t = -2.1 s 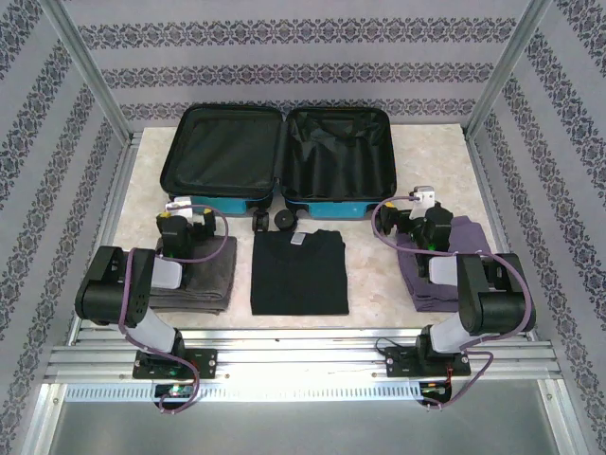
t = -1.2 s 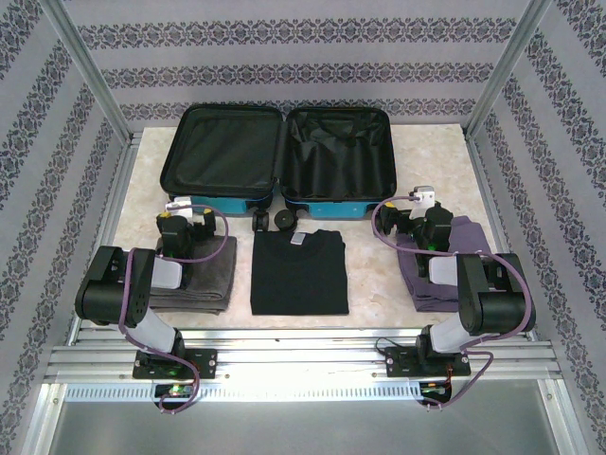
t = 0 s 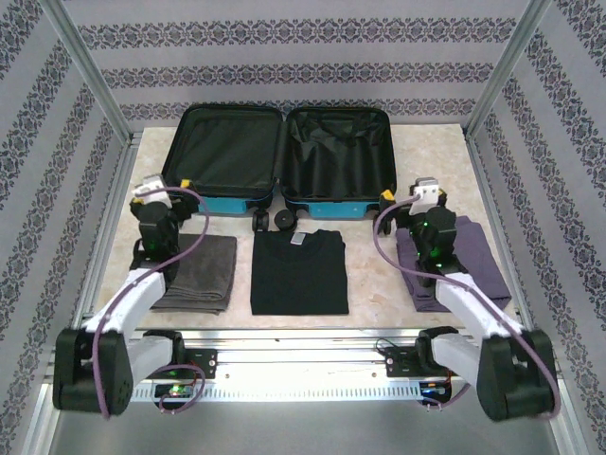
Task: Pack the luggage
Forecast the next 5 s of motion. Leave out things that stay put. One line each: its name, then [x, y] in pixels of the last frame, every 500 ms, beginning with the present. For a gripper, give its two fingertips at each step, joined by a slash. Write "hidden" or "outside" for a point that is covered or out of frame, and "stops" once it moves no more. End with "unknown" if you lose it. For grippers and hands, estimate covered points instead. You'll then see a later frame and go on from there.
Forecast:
black folded T-shirt: [299, 273] [299, 273] [299, 273] [299, 273] [299, 273] [298, 273] [296, 275] [301, 274] [308, 236] [323, 175] [331, 157]
robot's left gripper: [148, 194]/[184, 184] [172, 200]/[201, 186] [224, 277]/[254, 269] [243, 285]/[272, 279] [247, 285]/[276, 279] [249, 285]/[277, 280] [253, 283]/[275, 278] [287, 274]/[289, 274] [288, 243]/[290, 243] [307, 174]/[309, 174] [315, 150]/[317, 150]
robot's right gripper: [389, 192]/[424, 189] [390, 180]/[424, 184] [339, 258]/[362, 261] [327, 269]/[348, 273] [323, 271]/[343, 275] [324, 272]/[340, 275] [314, 275]/[323, 277] [319, 275]/[319, 275] [322, 244]/[322, 244] [329, 172]/[329, 172] [343, 149]/[344, 149]

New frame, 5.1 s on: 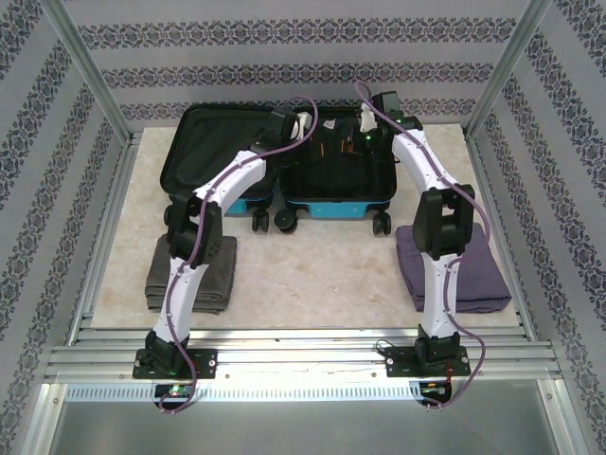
robot's left gripper: [317, 151]/[319, 150] [307, 145]/[328, 142] [292, 136]/[314, 132] [314, 191]/[341, 191] [358, 248]/[384, 248] [387, 265]/[411, 262] [393, 264]/[417, 261] [397, 255]/[421, 251] [394, 263]/[418, 261] [395, 263]/[420, 261] [398, 259]/[418, 256]
robot's right gripper: [344, 150]/[344, 150] [346, 138]/[355, 141] [359, 132]/[373, 138] [402, 156]/[419, 164] [410, 209]/[426, 222] [419, 236]/[431, 254] [418, 247]/[424, 268] [422, 234]/[426, 255] [440, 233]/[449, 253] [427, 254]/[432, 276] [425, 247]/[426, 268]

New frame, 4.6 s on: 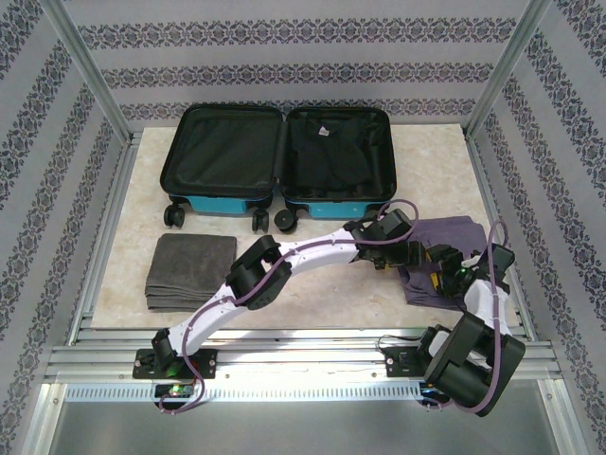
purple folded trousers: [447, 264] [444, 262] [441, 262] [422, 247] [403, 232] [383, 217] [383, 217] [382, 217] [383, 216] [385, 215] [385, 210]
robot's left gripper: [395, 263]/[419, 260] [401, 257]/[416, 255] [406, 252]/[410, 252] [409, 229]/[414, 230] [381, 209]/[385, 210] [374, 196]/[378, 197] stops
robot's right gripper: [426, 253]/[430, 274] [421, 244]/[422, 264] [431, 231]/[433, 251] [444, 223]/[451, 242] [437, 227]/[447, 246] [416, 246]/[428, 263] [406, 244]/[419, 260] [405, 245]/[417, 260] [396, 230]/[409, 243] [397, 233]/[400, 237] [408, 227]/[408, 227]

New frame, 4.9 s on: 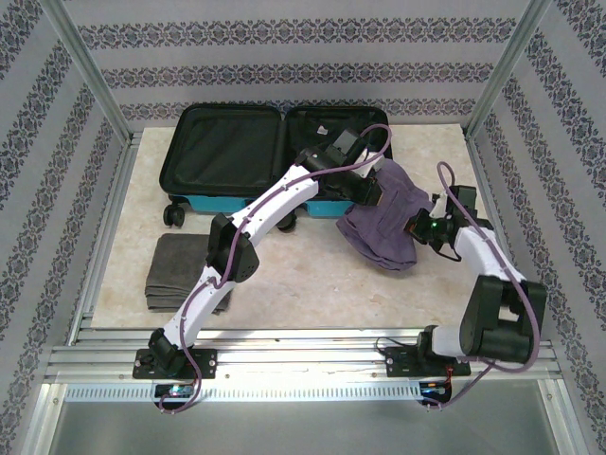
purple folded trousers: [386, 214] [382, 195] [377, 176] [366, 159] [348, 148] [339, 155] stops
robot's left gripper: [372, 199]/[376, 200] [373, 191]/[377, 192] [363, 167]/[367, 168] [335, 138]/[339, 138] [321, 140]/[325, 140] [300, 143]/[316, 141] [289, 135]/[307, 133] [263, 156]/[284, 154] [217, 209]/[242, 206] [189, 247]/[214, 237] [206, 272]/[225, 263]
robot's right gripper: [406, 228]/[406, 228] [414, 216]/[414, 216] [416, 192]/[416, 192] [389, 155]/[389, 155] [370, 144]/[370, 144] [363, 143]/[374, 147] [364, 134]/[378, 139] [348, 145]/[362, 149] [334, 184]/[349, 187] [312, 211]/[327, 212] [311, 214]/[327, 215]

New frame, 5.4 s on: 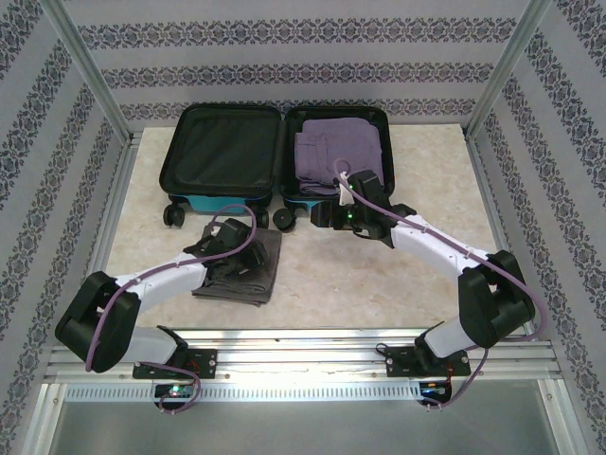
grey folded towel: [238, 264] [238, 264] [239, 264] [247, 266] [249, 266] [249, 266] [250, 266] [253, 264] [256, 254] [274, 224] [305, 173]
robot's left gripper: [245, 264]/[262, 255] [218, 243]/[238, 232] [191, 264]/[209, 249] [210, 279]/[225, 265] [206, 283]/[226, 269] [210, 277]/[231, 267] [219, 273]/[235, 265] [230, 265]/[234, 263] [236, 252]/[240, 250] [252, 224]/[255, 222] [281, 175]/[285, 173]
robot's right gripper: [312, 215]/[328, 216] [299, 242]/[314, 245] [278, 253]/[294, 255] [273, 253]/[290, 256] [275, 255]/[293, 257] [271, 254]/[289, 256] [270, 256]/[280, 257] [275, 254]/[276, 254] [276, 243]/[276, 243] [292, 212]/[293, 212] [325, 161]/[326, 161]

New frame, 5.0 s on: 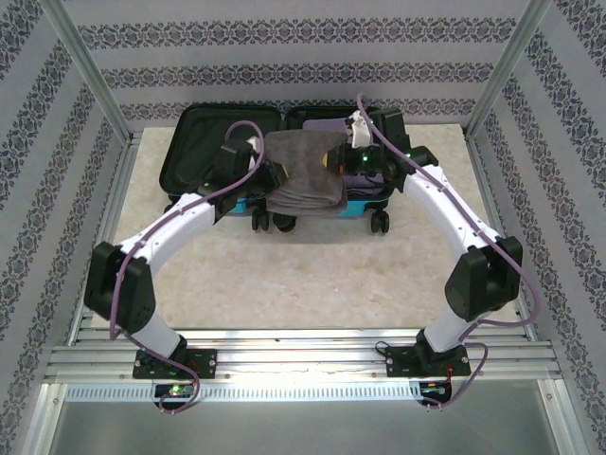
grey folded towel: [305, 173] [323, 159] [338, 149] stops
robot's left gripper: [281, 176]/[284, 174] [307, 144]/[311, 142] [305, 152]/[320, 144] [273, 159]/[290, 150] [242, 172]/[260, 162] [226, 181]/[245, 172] [202, 180]/[222, 169] [158, 175]/[176, 162] [159, 184]/[174, 174] [161, 182]/[166, 179] [163, 182]/[166, 180]
robot's right gripper: [325, 162]/[326, 162] [346, 132]/[347, 132] [356, 132]/[367, 137] [360, 129]/[372, 134] [333, 127]/[345, 130] [314, 130]/[326, 133] [314, 132]/[327, 134] [338, 122]/[352, 123] [380, 154]/[394, 158] [384, 167]/[396, 171] [387, 174]/[389, 174]

